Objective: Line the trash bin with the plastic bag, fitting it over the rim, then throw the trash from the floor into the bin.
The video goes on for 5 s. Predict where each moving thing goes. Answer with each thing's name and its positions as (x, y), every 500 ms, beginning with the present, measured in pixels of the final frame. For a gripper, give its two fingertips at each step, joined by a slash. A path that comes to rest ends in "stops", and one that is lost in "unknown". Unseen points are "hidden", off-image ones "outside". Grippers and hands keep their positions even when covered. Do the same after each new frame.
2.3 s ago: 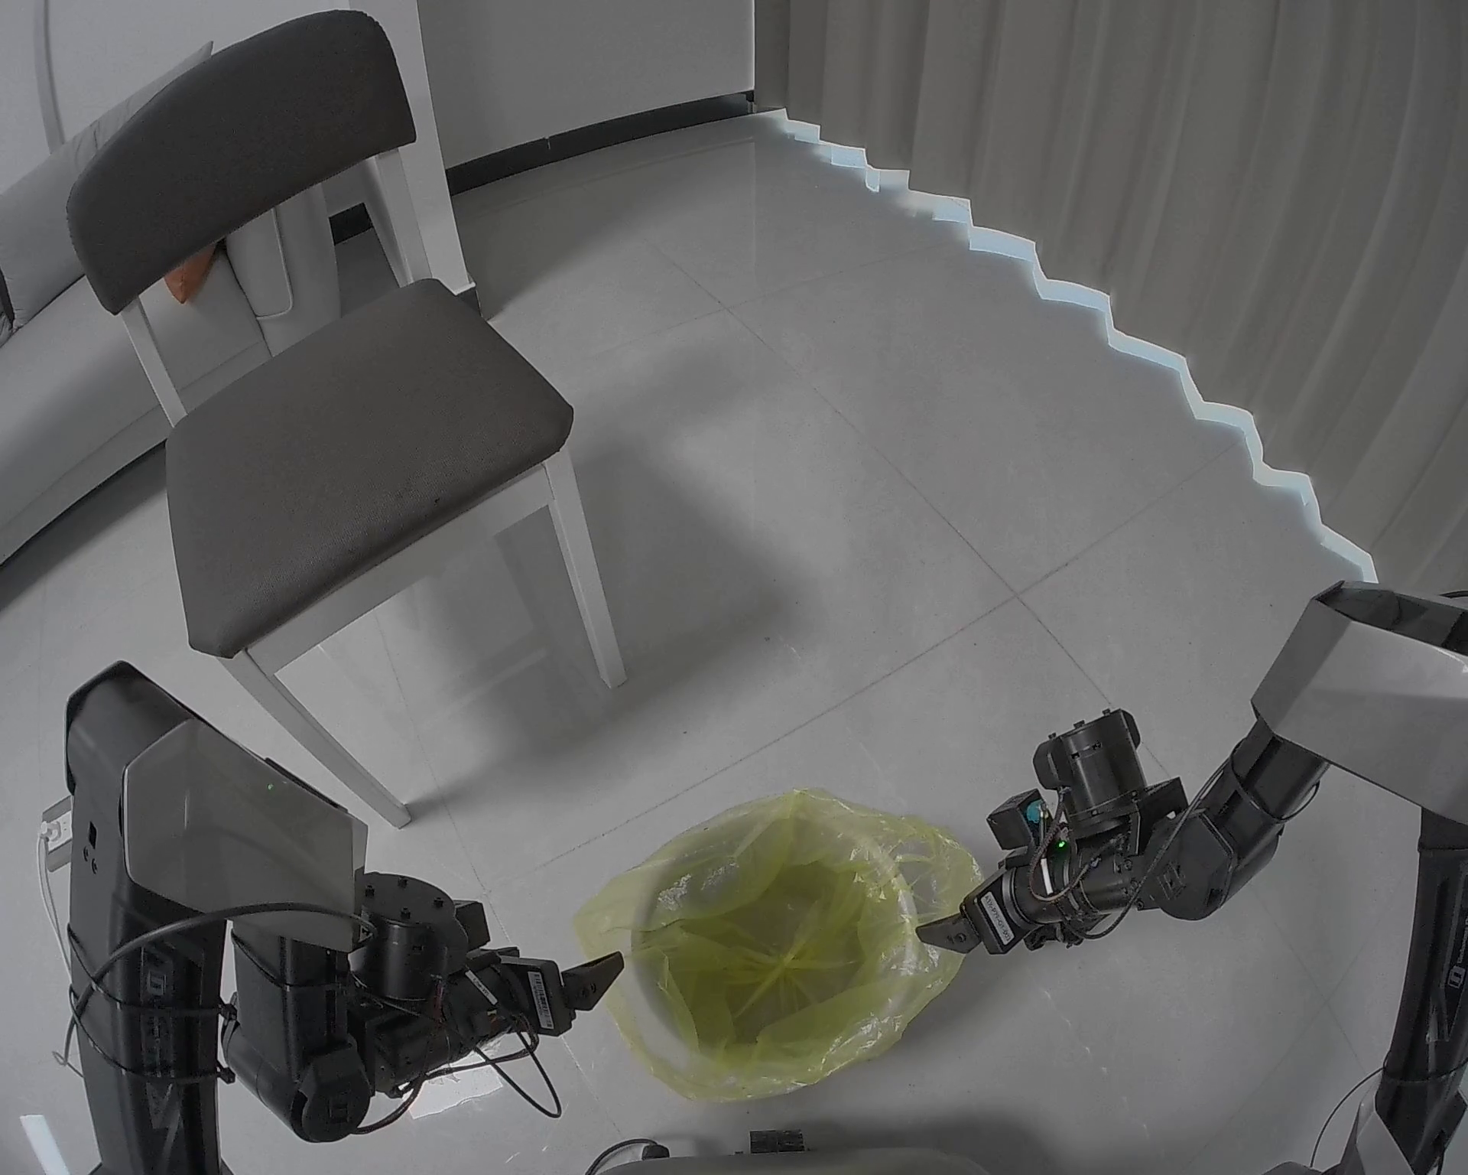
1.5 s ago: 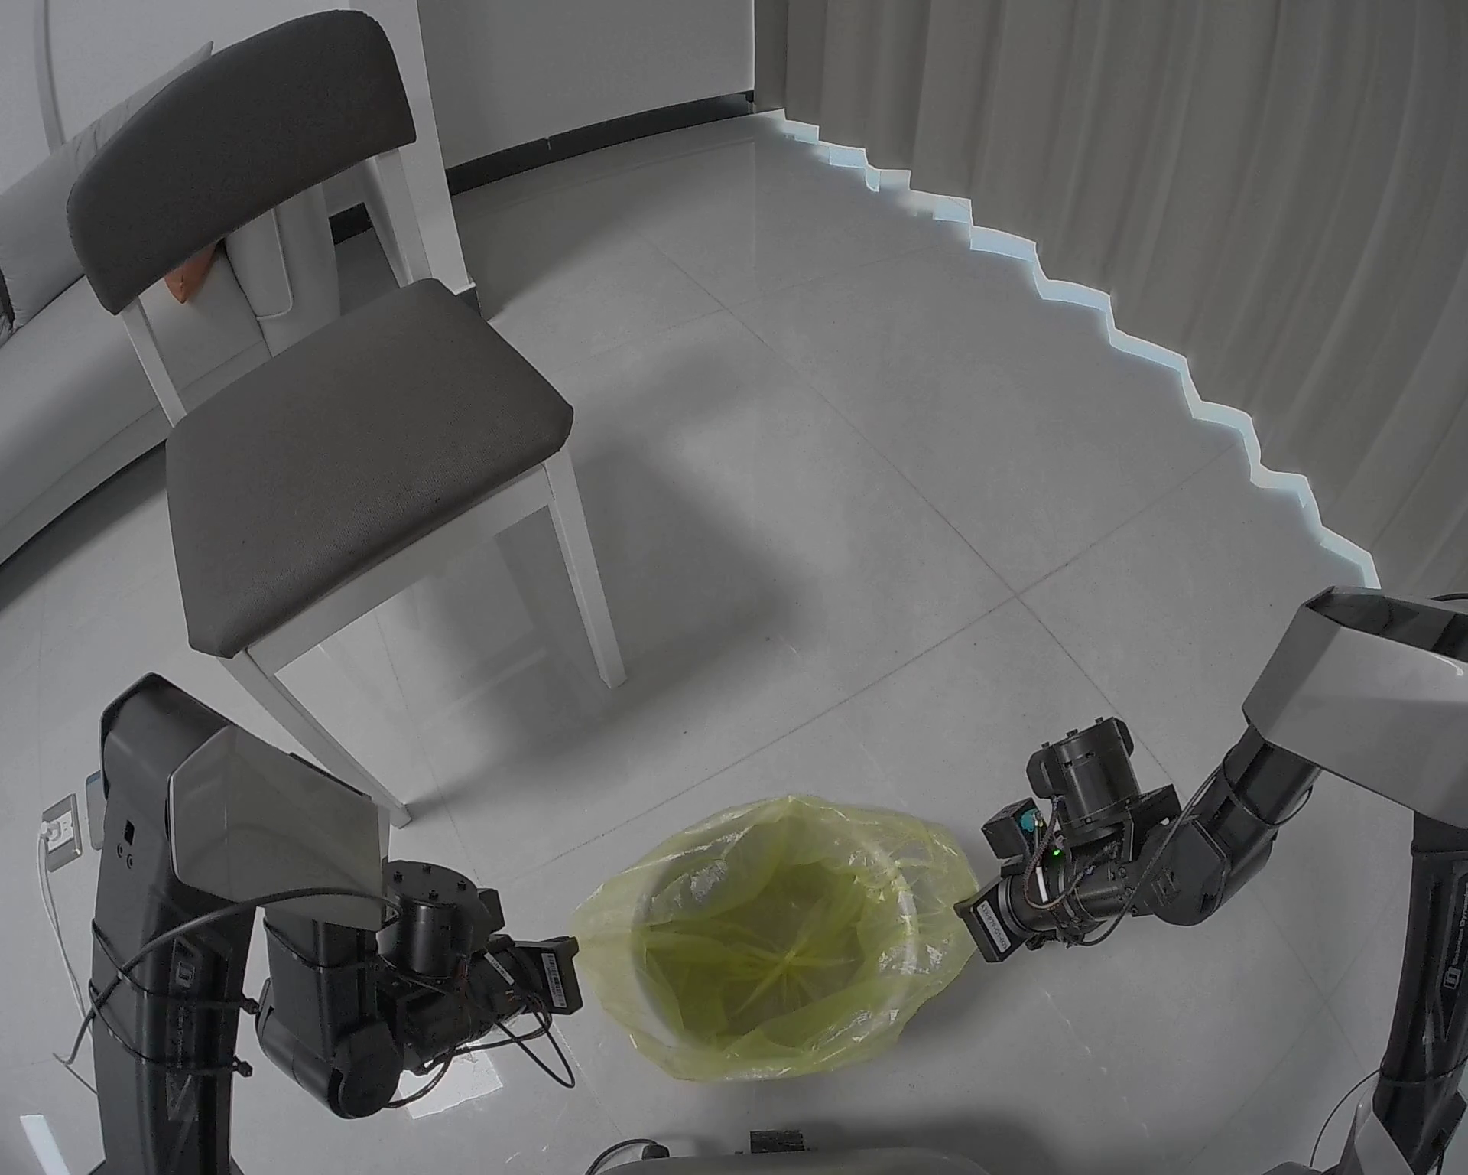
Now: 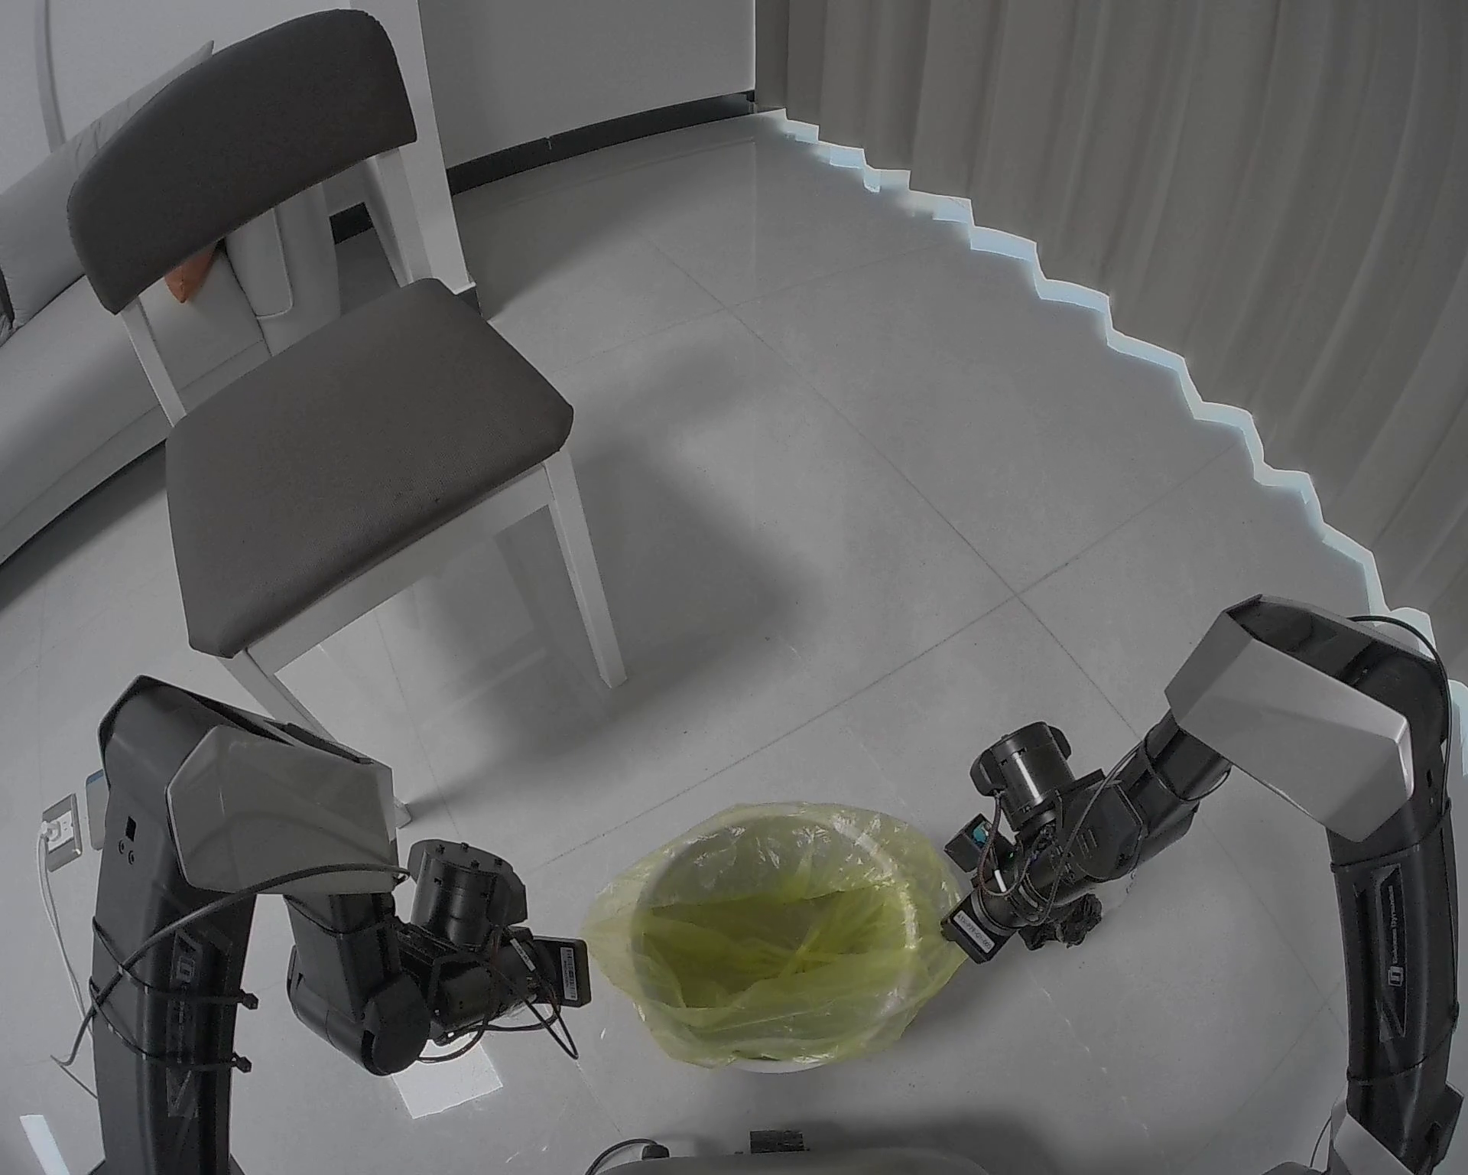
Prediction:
robot's left gripper: (576, 953)/(581, 953) (572, 937)/(578, 938) (519, 918)/(616, 927) (512, 920)/(620, 940) (493, 930)/(602, 950) (484, 929)/(593, 947) (496, 922)/(604, 940) (506, 933)/(613, 953) (512, 934)/(619, 956) (523, 947)/(632, 972) (556, 986)/(664, 1017)
robot's right gripper: (952, 933)/(968, 917) (954, 937)/(1022, 868) (928, 939)/(998, 853) (802, 1019)/(863, 913) (811, 1064)/(861, 960) (855, 1044)/(859, 1036) (861, 1086)/(862, 1081) (861, 1056)/(863, 1052) (851, 1060)/(853, 1056) (837, 1141)/(877, 1033) (857, 1139)/(901, 1020)

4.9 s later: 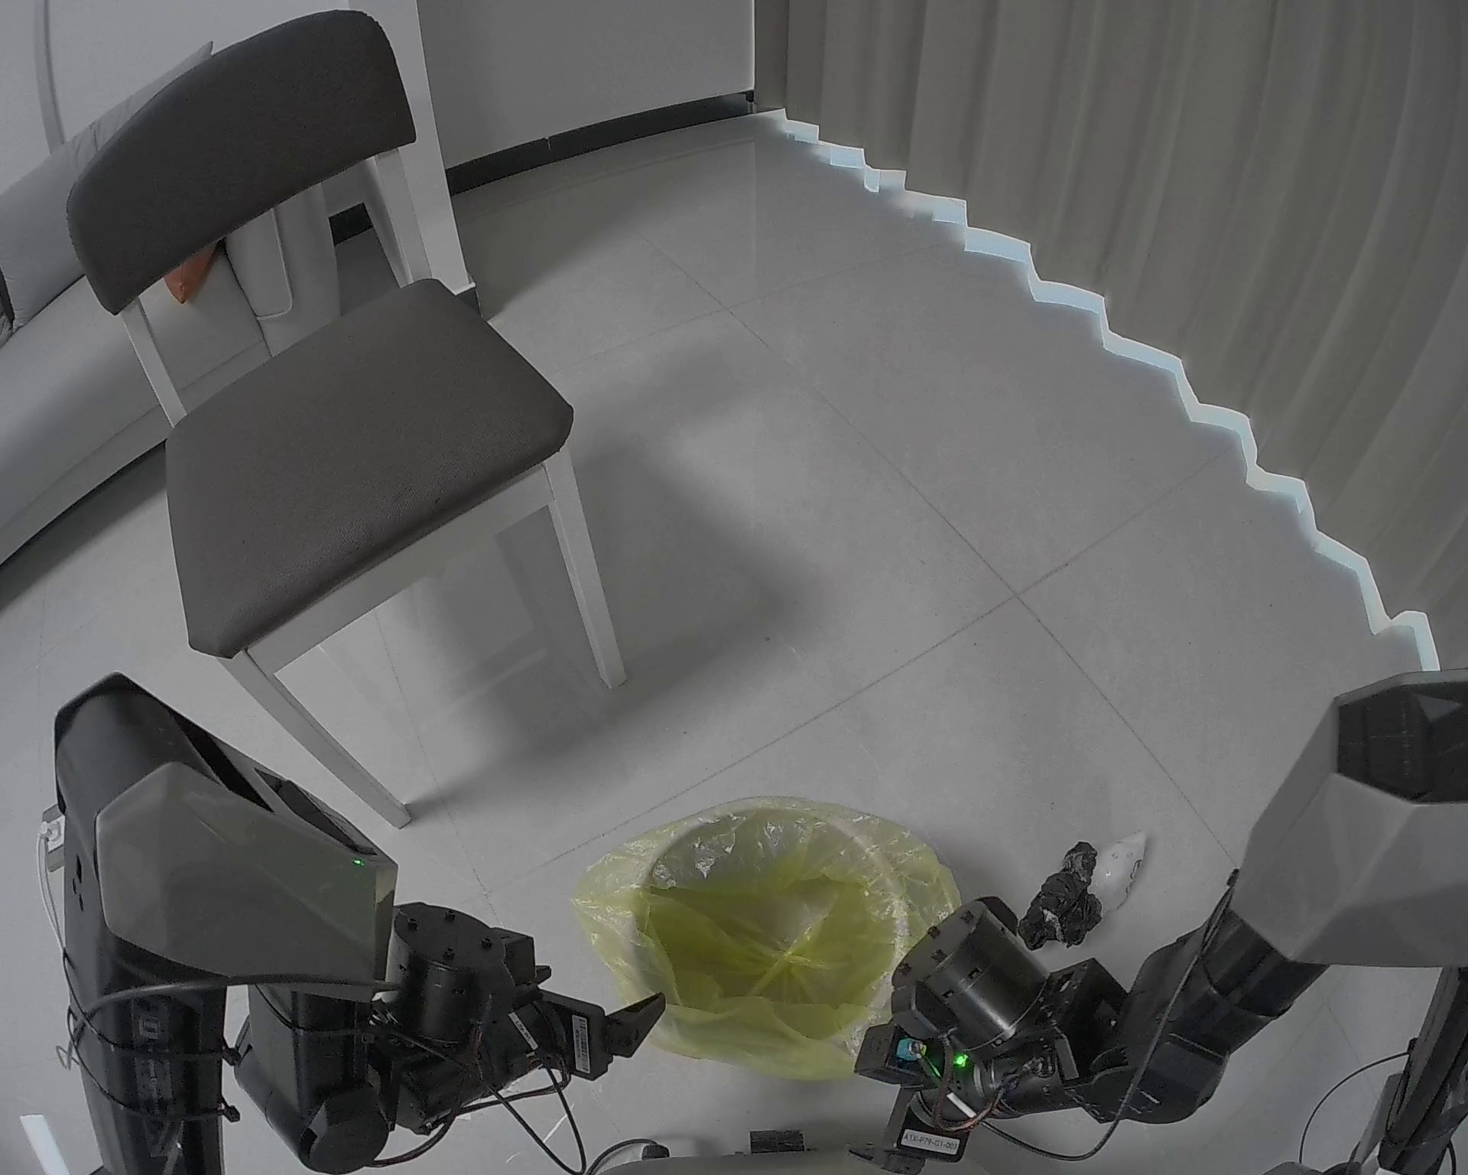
yellow plastic bag: (771, 936) (771, 936) (767, 933) (770, 935) (773, 939) (807, 900) (801, 900) (801, 900) (801, 900) (801, 903) (789, 893)
white trash bin: (768, 939) (768, 939) (768, 939) (768, 939) (773, 934) (810, 895) (796, 897) (796, 897) (796, 897) (796, 897) (786, 887)
robot's left gripper: (550, 979)/(658, 1009) (585, 984)/(687, 1012) (624, 1014)/(629, 1015) (627, 1043)/(632, 1046) (648, 1042)/(653, 1044) (690, 977)/(695, 979) (645, 995)/(655, 998) (581, 971)/(682, 1001) (554, 967)/(655, 995) (541, 959)/(643, 984) (547, 953)/(649, 979)
robot's right gripper: (854, 1146)/(896, 1030) (904, 1096)/(960, 972) (920, 1072)/(981, 944) (917, 1028)/(983, 906) (944, 981)/(1009, 878) (977, 961)/(1039, 868) (967, 963)/(1029, 871) (890, 992)/(946, 892) (843, 1031)/(892, 930) (892, 1014)/(894, 1009) (904, 1019)/(906, 1015)

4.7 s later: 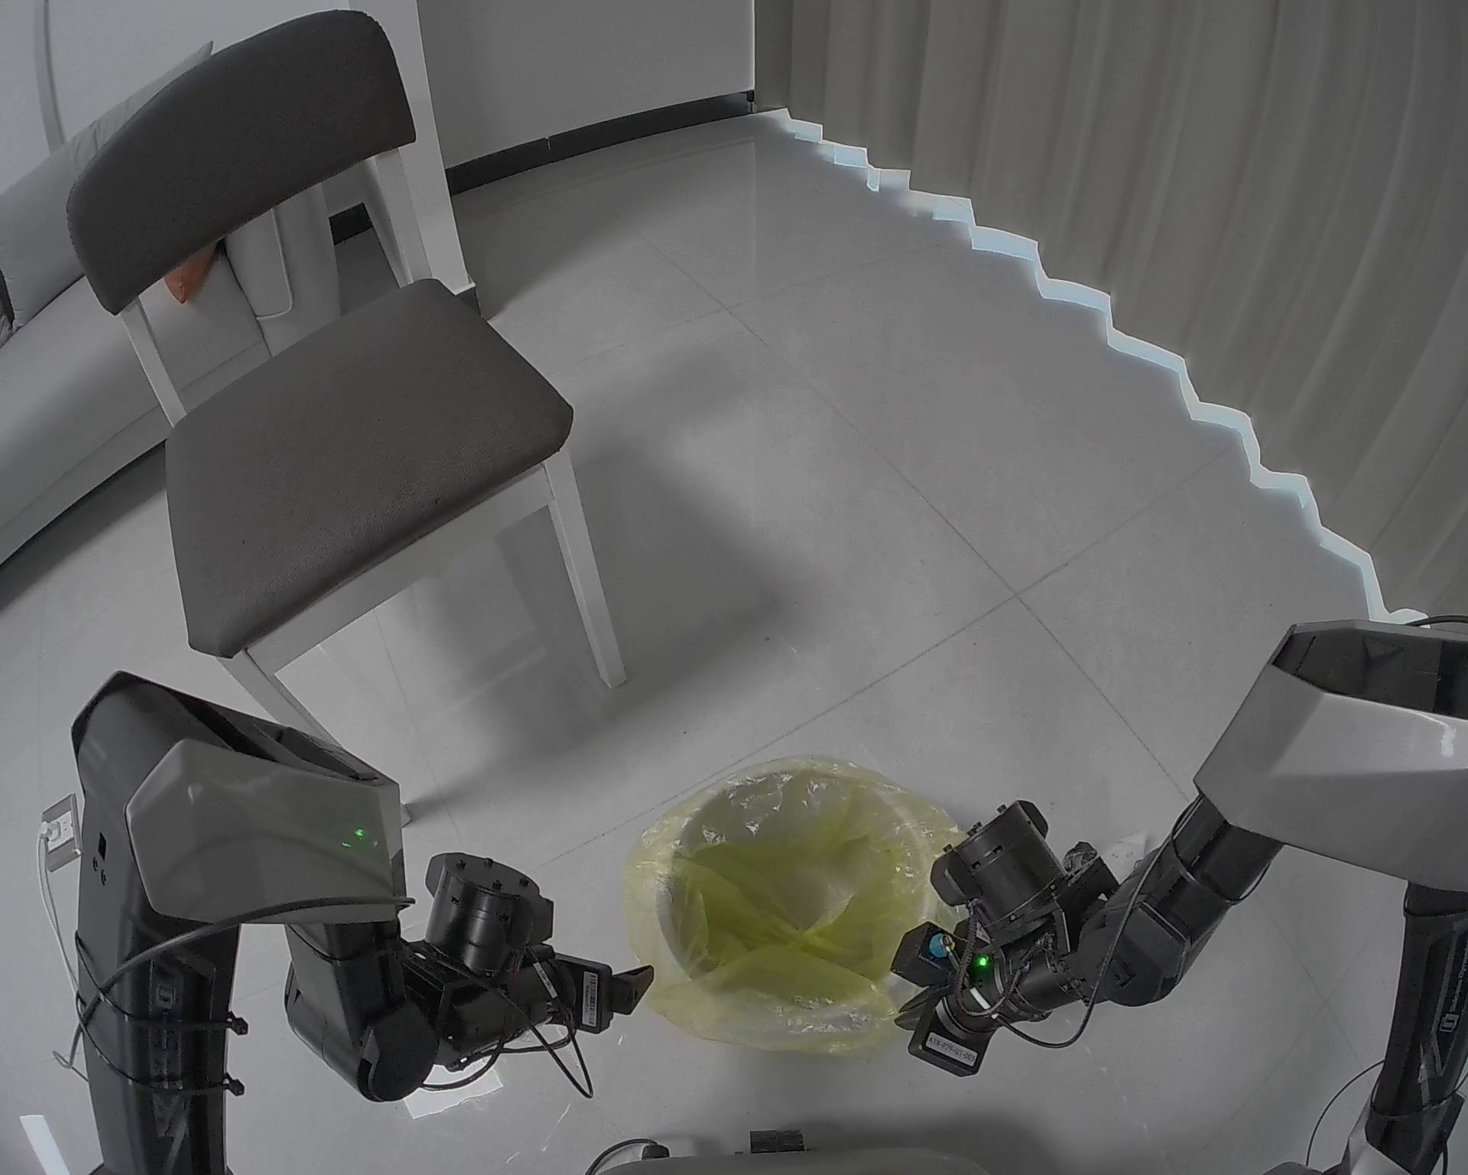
yellow plastic bag: (801, 904) (781, 886) (762, 870) (766, 870) (771, 870) (769, 851) (767, 832) (767, 826) stops
white trash bin: (796, 897) (779, 879) (759, 861) (764, 863) (764, 863) (763, 845) (762, 827) (762, 822) (761, 821) (760, 815) (759, 808)
crumpled black plastic: (1062, 897) (1062, 897) (1062, 897) (1062, 897) hidden hidden (1057, 868) (1057, 870) (1057, 870) (1055, 864) (1053, 858)
white wrapper: (1115, 872) hidden (1115, 872) (1115, 872) hidden hidden (1110, 842) (1110, 845) (1109, 844) (1107, 836) (1106, 828)
robot's left gripper: (545, 955)/(647, 982) (548, 952)/(650, 978) (547, 945)/(650, 971) (544, 940)/(647, 965) (533, 931)/(636, 955) (525, 915)/(629, 937) (529, 901)/(633, 920) (539, 903)/(643, 919) (533, 931)/(636, 945) (536, 945)/(639, 959) (539, 932)/(642, 946)
robot's right gripper: (904, 1021)/(906, 1017) (896, 1010)/(898, 1005) (848, 978)/(850, 973) (858, 996)/(872, 968) (941, 1004)/(989, 904) (1082, 878)/(1132, 796) (1072, 819)/(1123, 750) (1053, 778)/(1103, 721) (1102, 817)/(1145, 766) (1101, 895)/(1141, 850) (1089, 881)/(1127, 840)

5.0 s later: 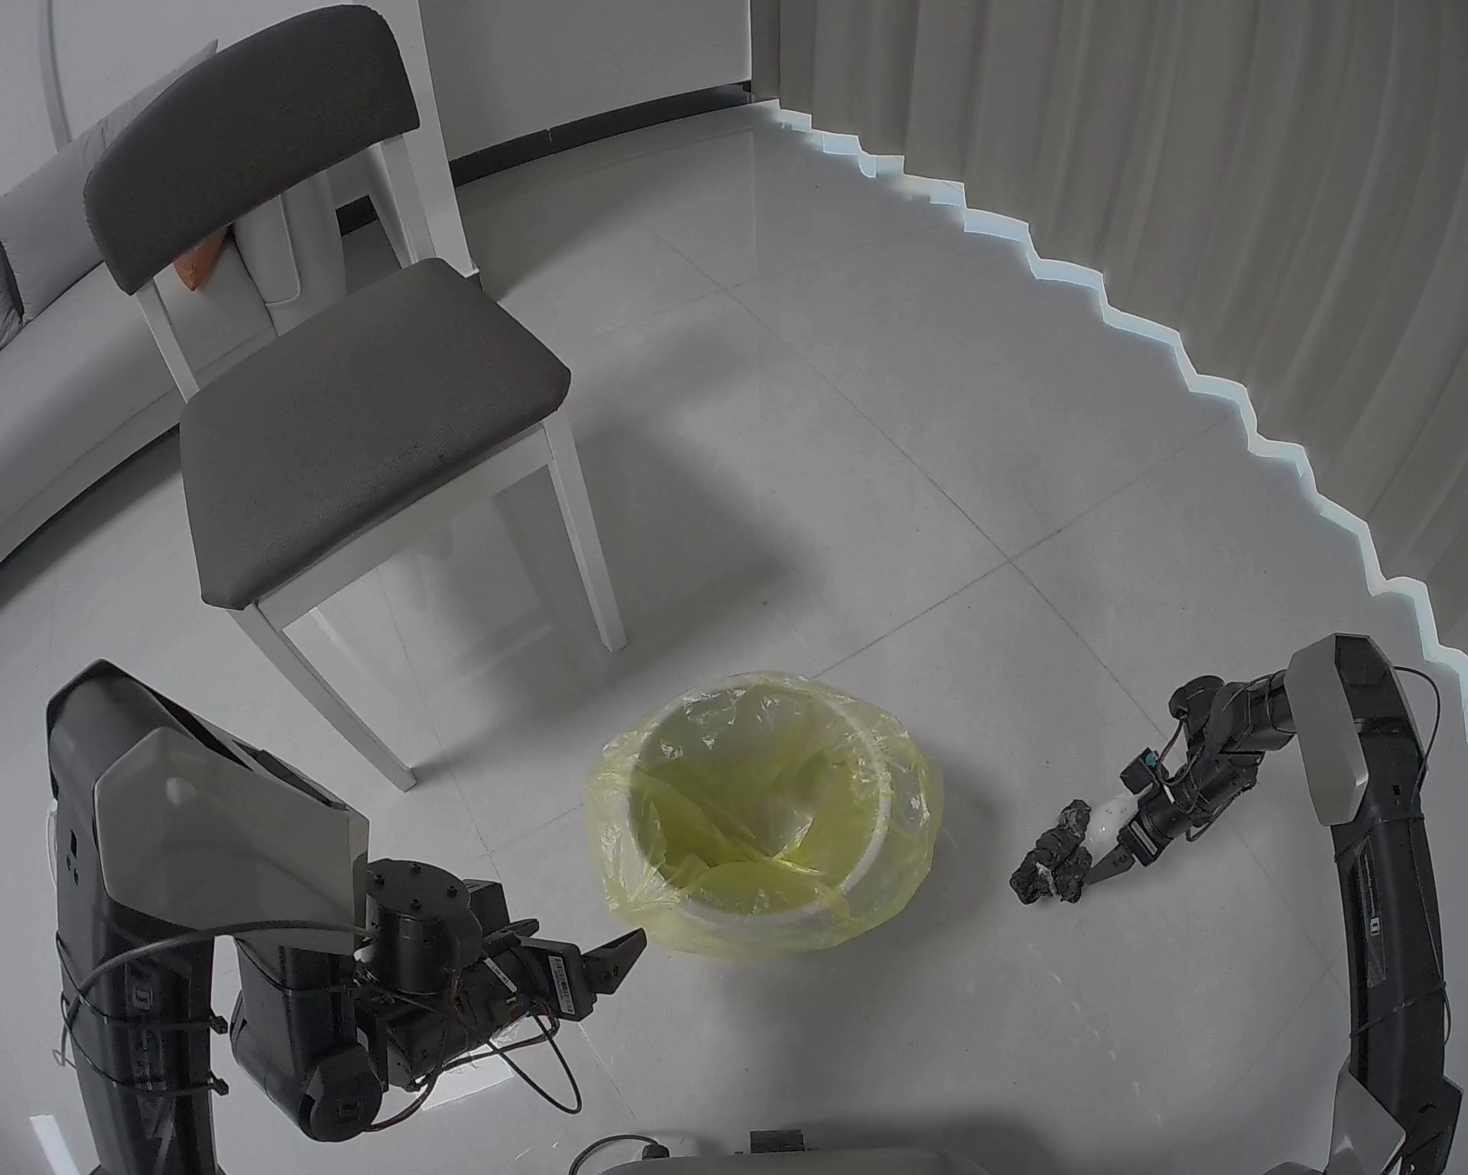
yellow plastic bag: (766, 815) (766, 817) (766, 822) (766, 828) (766, 835) (768, 841) (768, 844) (770, 847) stops
white trash bin: (759, 808) (759, 812) (762, 817) (762, 824) (762, 828) (763, 834) (764, 838) stops
crumpled black plastic: (1053, 858) (1051, 861) (1064, 872) (1067, 941) (1062, 936) (1083, 755) (991, 677) (866, 742) (792, 817) (774, 859) (769, 900)
white wrapper: (1106, 828) (1103, 835) (1106, 847) (1101, 900) (1094, 895) (1106, 717) (1004, 613) (864, 657) (793, 730) (774, 787) (759, 845)
robot's left gripper: (539, 932)/(642, 946) (539, 932)/(642, 947) (537, 939)/(639, 953) (527, 937)/(629, 949) (526, 937)/(628, 949) (522, 931)/(624, 941) (517, 913)/(620, 922) (497, 852)/(605, 858) (489, 825)/(599, 830) stops
robot's right gripper: (1089, 881)/(1127, 840) (1072, 839)/(1108, 797) (1069, 880)/(1106, 839) (1051, 949)/(1086, 914) (1073, 920)/(1075, 918) (1098, 750)/(1100, 747) (1041, 602)/(1042, 597) (872, 704)/(873, 698) (802, 796)/(803, 790) (779, 828)/(795, 762) (809, 820)/(836, 720)

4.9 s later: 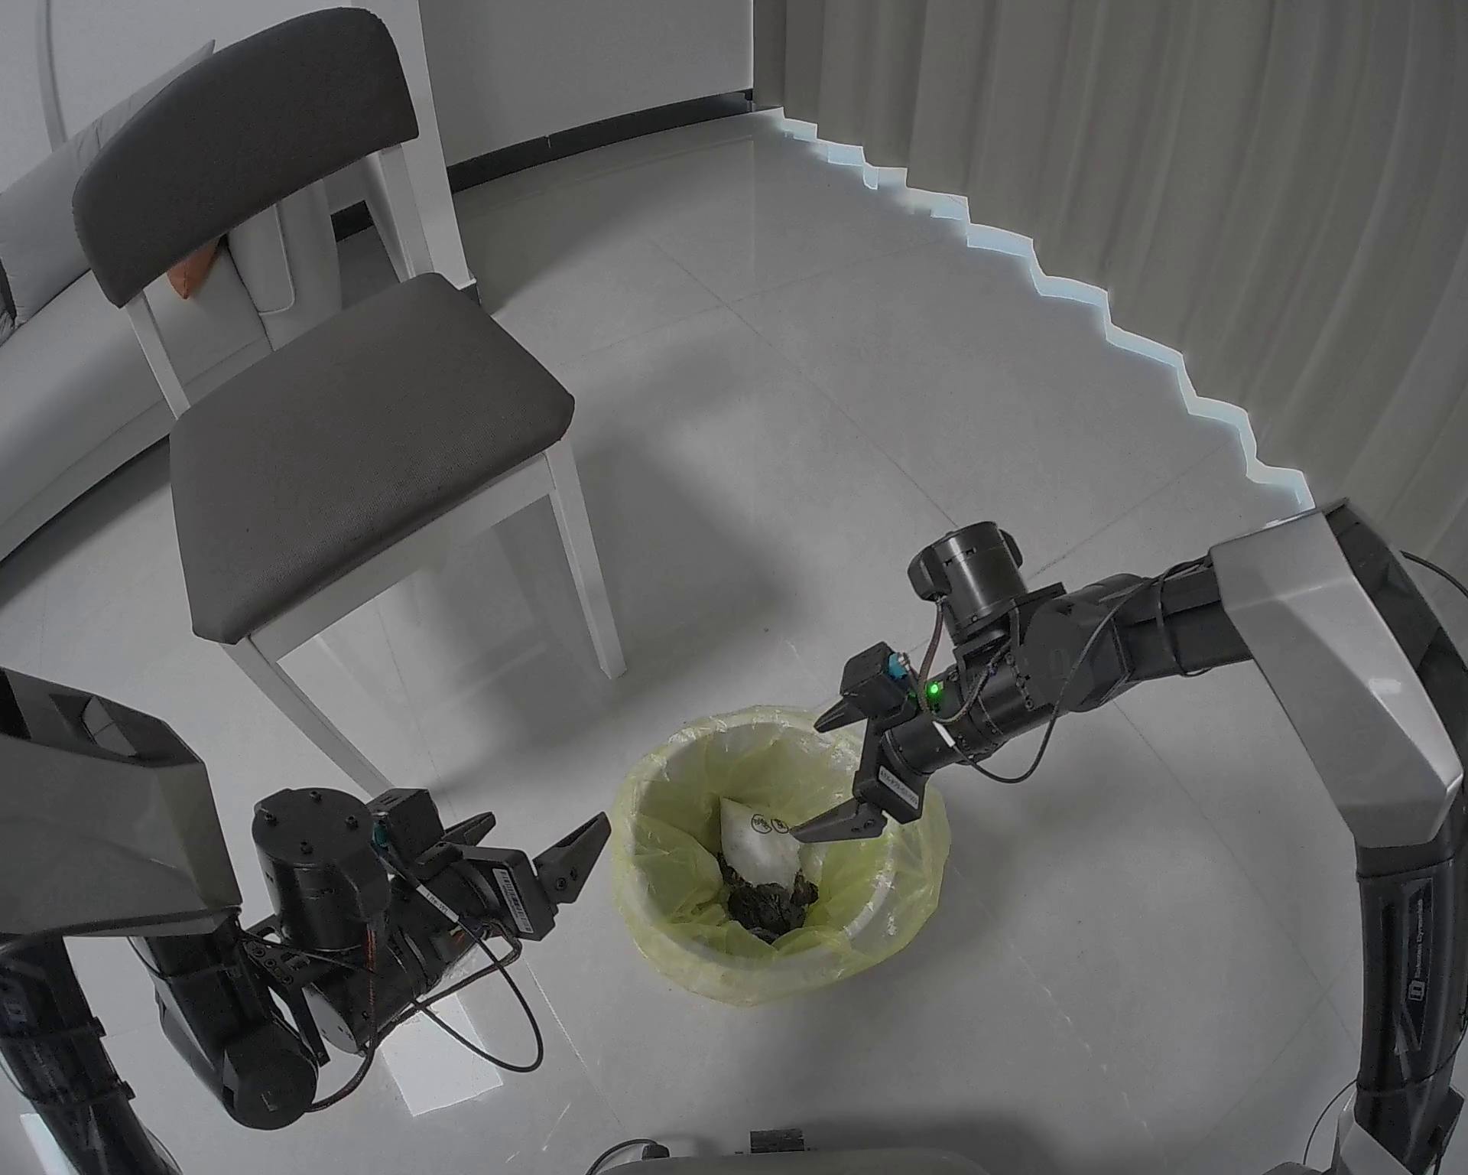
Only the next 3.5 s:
robot's left gripper: (496, 827)/(606, 833) (478, 804)/(589, 810) (337, 715)/(452, 727) (147, 765)/(243, 795) (62, 946)/(152, 997) (86, 990)/(194, 1050) stops
robot's right gripper: (796, 833)/(822, 734) (933, 722)/(979, 620) (1184, 547)/(1269, 468) (1464, 668)/outside outside (1365, 1014)/(1439, 937) (1400, 968)/outside (1393, 975)/outside

